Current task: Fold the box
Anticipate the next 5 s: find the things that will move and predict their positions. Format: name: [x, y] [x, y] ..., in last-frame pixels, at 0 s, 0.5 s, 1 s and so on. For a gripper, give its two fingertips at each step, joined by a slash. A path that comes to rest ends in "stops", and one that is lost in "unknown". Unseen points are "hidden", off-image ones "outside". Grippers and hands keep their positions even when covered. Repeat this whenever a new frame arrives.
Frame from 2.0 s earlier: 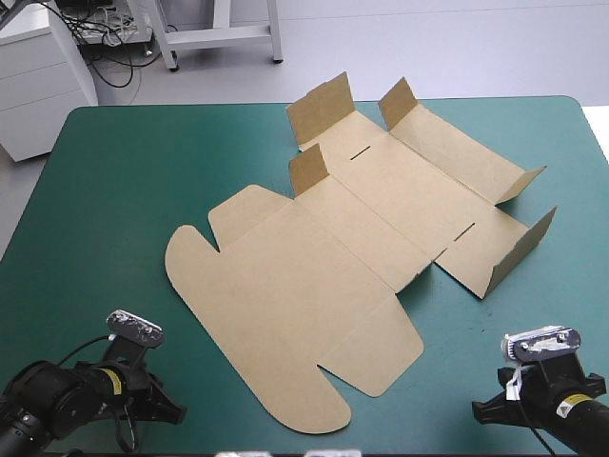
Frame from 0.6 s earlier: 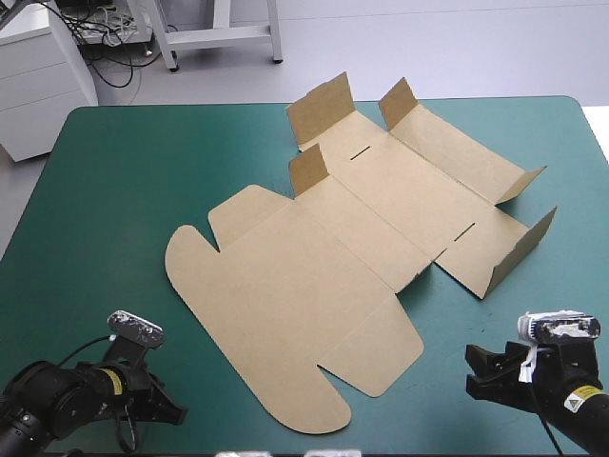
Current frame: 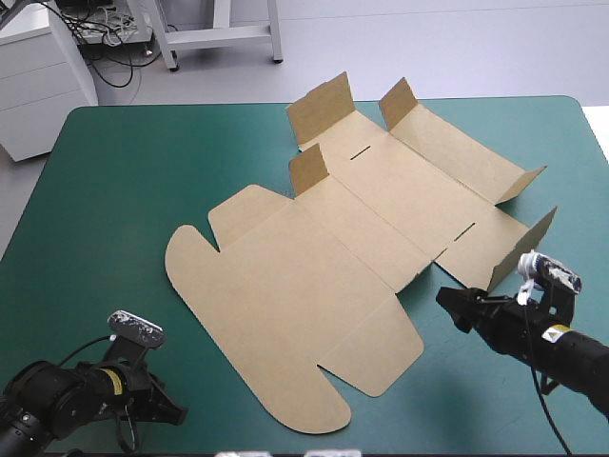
brown cardboard box: [348, 249] [348, 249] [348, 249] [339, 243] [329, 238] [356, 234] [372, 254] [355, 268] [360, 271] [365, 272] [365, 272]
right gripper: [438, 297]/[457, 293] [419, 269]/[439, 264] [406, 251]/[427, 276] [410, 252]/[423, 265] [414, 249]/[419, 252] [445, 184]/[447, 180] [428, 171]/[429, 166] [361, 182]/[361, 177] [360, 183]/[360, 178] [365, 183]/[375, 158] [403, 166]/[423, 146]

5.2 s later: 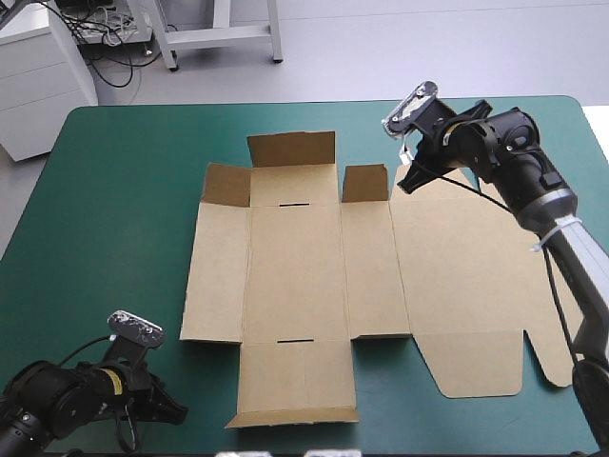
left gripper: [145, 378]/[155, 384] [131, 352]/[140, 357] [102, 293]/[109, 297] [135, 275]/[140, 280] [196, 265]/[200, 270] [179, 256]/[181, 263] [151, 247]/[152, 256] [149, 261]/[149, 270] [183, 289]/[168, 302] [220, 288]/[197, 304] [230, 286]/[210, 300]
right gripper: [419, 160]/[442, 141] [470, 174]/[500, 158] [513, 200]/[550, 189] [515, 259]/[553, 250] [527, 286]/[568, 276] [527, 296]/[568, 287] [525, 305]/[566, 296] [524, 309]/[565, 301] stops

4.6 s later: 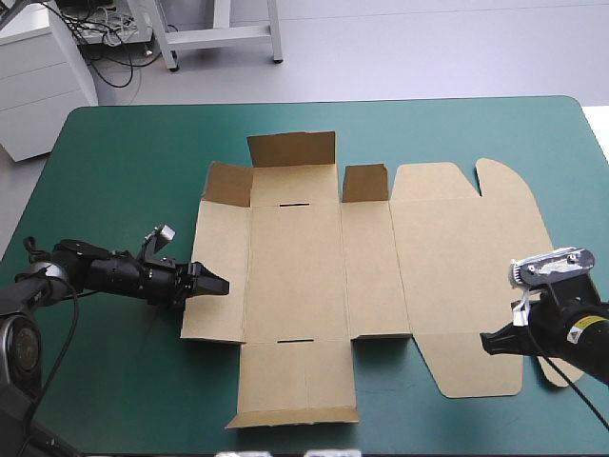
brown cardboard box: [365, 272] [365, 272] [366, 272] [366, 272] [369, 273] [376, 255] [361, 279] [344, 304] [334, 315] [332, 319] [331, 320]
left gripper: [229, 287]/[205, 303] [230, 286]/[212, 299] [228, 288]/[217, 297] [224, 292]/[221, 297] [222, 274]/[219, 279] [230, 198]/[226, 202] [266, 185]/[264, 190] [293, 185]/[293, 190] [293, 193]/[293, 198] [296, 199]/[295, 204] [297, 200]/[296, 205]
right gripper: [522, 309]/[563, 301] [522, 309]/[563, 301] [519, 306]/[560, 298] [513, 302]/[554, 293] [512, 301]/[553, 292] [512, 301]/[553, 292] [515, 297]/[555, 289] [517, 294]/[558, 285] [516, 293]/[557, 284] [522, 262]/[563, 256] [507, 192]/[538, 188]

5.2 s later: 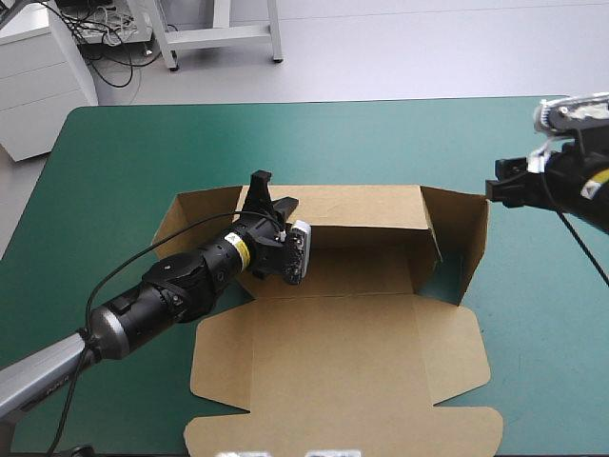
right gripper: [498, 167]/[524, 164] [462, 148]/[471, 142] [462, 162]/[471, 160] [459, 188]/[469, 188] [457, 196]/[466, 196] [449, 223]/[456, 223] [428, 239]/[432, 235] [409, 251]/[411, 246] [397, 259]/[397, 252] [404, 256]/[404, 249] [410, 250]/[415, 245]

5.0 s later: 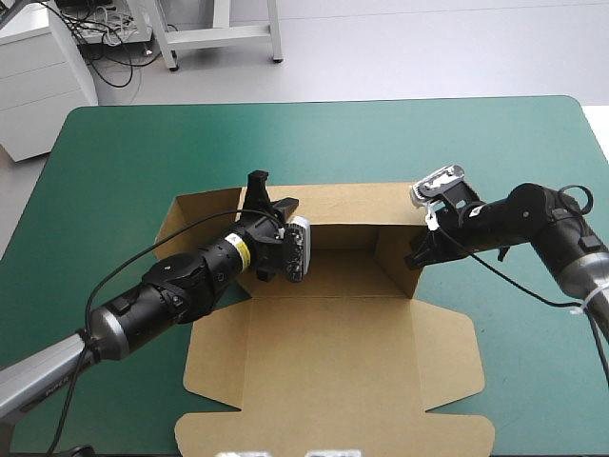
brown cardboard box: [323, 323] [354, 320] [368, 295] [369, 286] [366, 289] [365, 296] [357, 315] [341, 321] [343, 306] [344, 299] [344, 299]
left gripper: [298, 201]/[297, 208] [321, 190]/[319, 234] [330, 210]/[329, 238] [294, 212]/[296, 220] [214, 175]/[216, 182] [132, 162]/[133, 170] [88, 188]/[89, 196] [90, 206]/[90, 214] stops
right gripper: [410, 249]/[415, 245] [423, 238]/[428, 234] [433, 212]/[439, 208] [437, 203]/[442, 199] [436, 206]/[442, 202] [436, 211]/[441, 207] [435, 226]/[441, 223] [431, 238]/[438, 235] [413, 230]/[423, 228] [406, 205]/[417, 204] [409, 162]/[419, 161]

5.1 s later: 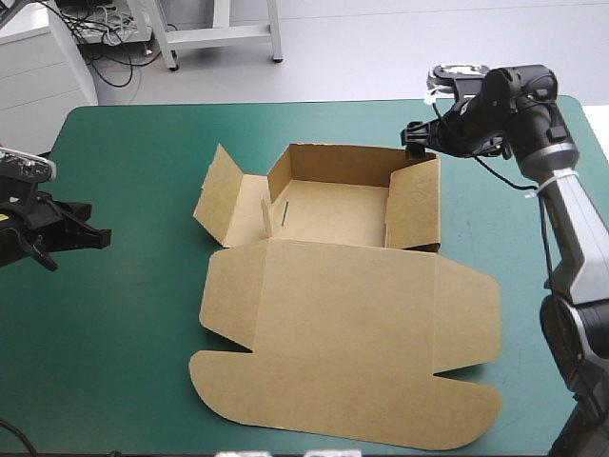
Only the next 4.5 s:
brown cardboard box: [344, 299] [344, 299] [344, 299] [343, 300] [351, 305] [373, 294] [394, 254] [385, 235] [376, 238] [386, 243]
left gripper: [90, 206]/[90, 214] [90, 207]/[90, 215] [90, 207]/[90, 215] [90, 207]/[90, 215] [90, 207]/[90, 215] [90, 207]/[90, 215] [90, 207]/[90, 215] [132, 199]/[133, 206] [215, 180]/[216, 188] [243, 171]/[244, 179]
right gripper: [409, 157]/[420, 156] [401, 182]/[408, 179] [406, 189]/[413, 187] [415, 194]/[422, 191] [420, 195]/[427, 193] [431, 172]/[438, 169] [478, 130]/[484, 127] [496, 106]/[502, 103] [484, 107]/[490, 104] [479, 112]/[484, 109]

